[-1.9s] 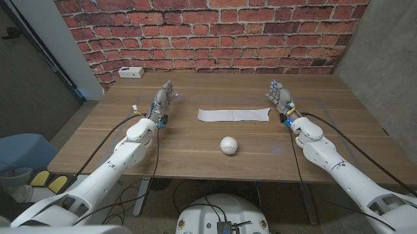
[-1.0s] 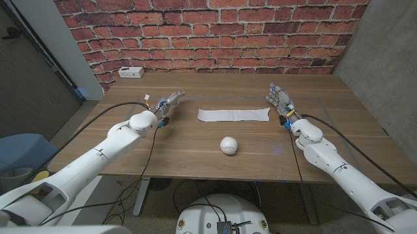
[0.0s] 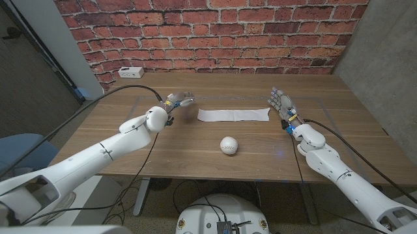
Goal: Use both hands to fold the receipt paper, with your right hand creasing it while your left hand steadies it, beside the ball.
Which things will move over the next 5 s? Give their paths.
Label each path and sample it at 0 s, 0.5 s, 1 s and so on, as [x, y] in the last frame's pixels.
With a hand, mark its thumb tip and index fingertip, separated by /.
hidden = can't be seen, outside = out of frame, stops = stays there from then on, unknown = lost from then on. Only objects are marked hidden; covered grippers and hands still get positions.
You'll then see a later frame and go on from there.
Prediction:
left robot hand: [194, 99]/[192, 94] [198, 104]/[197, 96] [202, 108]/[200, 101] [204, 110]/[201, 105] [207, 113]/[202, 108] [208, 114]/[202, 108] stops
right robot hand: [268, 101]/[274, 88] [271, 103]/[276, 90] [273, 105]/[278, 93] [275, 107]/[280, 94] [275, 107]/[280, 94] [274, 107]/[278, 95] [271, 108]/[274, 95] [269, 106]/[269, 93] [265, 101]/[265, 93] [262, 99]/[264, 93] [261, 100]/[263, 94]

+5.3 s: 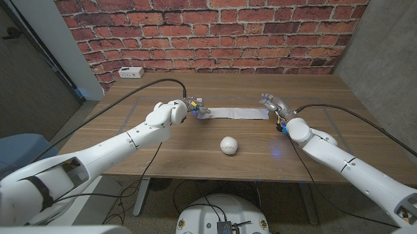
white receipt paper: [233, 113] [233, 112] [233, 112] [233, 112] [233, 112] [234, 112] [233, 112] [229, 111] [225, 110] [219, 109] [218, 108]
right robot hand: [260, 101]/[263, 95] [265, 98]/[268, 88] [265, 99]/[268, 92] [265, 101]/[268, 96] [263, 102]/[265, 98] [263, 102]/[261, 99] [263, 96]/[260, 98] [258, 94]/[251, 100] [254, 92]/[247, 97] [254, 92]/[247, 94] [244, 97]/[239, 96]

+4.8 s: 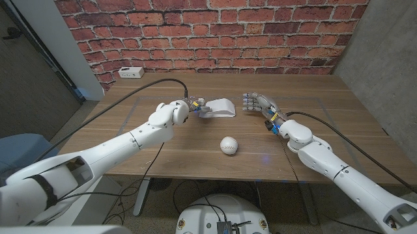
left robot hand: [212, 110]/[205, 107] [212, 109]/[206, 106] [212, 109]/[206, 106] [212, 109]/[206, 106] [212, 109]/[207, 106] [211, 103]/[209, 98] [211, 98]/[209, 92] [211, 102]/[207, 99] [211, 106]/[205, 106] [213, 107]/[206, 107] [215, 109]/[207, 108]
right robot hand: [250, 95]/[244, 95] [236, 100]/[233, 98] [229, 103]/[226, 101] [223, 106]/[220, 105] [220, 110]/[217, 109] [219, 111]/[215, 110] [218, 111]/[215, 110] [218, 111]/[215, 110] [218, 111]/[214, 110] [219, 107]/[215, 106] [220, 102]/[216, 102]

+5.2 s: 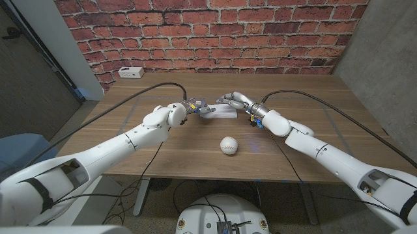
white receipt paper: [218, 111] [220, 112] [222, 113] [223, 114] [223, 114] [222, 113] [221, 110] [219, 105] [222, 109] [255, 124] [256, 124]
left robot hand: [216, 109]/[208, 108] [216, 109]/[208, 108] [216, 109]/[209, 108] [217, 109]/[209, 108] [218, 109]/[210, 109] [219, 108]/[211, 108] [218, 107]/[211, 106] [216, 107]/[210, 104] [216, 109]/[211, 106] [222, 100]/[220, 96] [216, 88]/[215, 82]
right robot hand: [221, 101]/[216, 101] [225, 100]/[221, 99] [228, 99]/[225, 97] [232, 101]/[229, 99] [234, 106]/[230, 104] [234, 110]/[230, 108] [237, 110]/[233, 108] [241, 109]/[237, 106] [246, 99]/[243, 98] [251, 94]/[247, 92] [257, 86]/[252, 84]

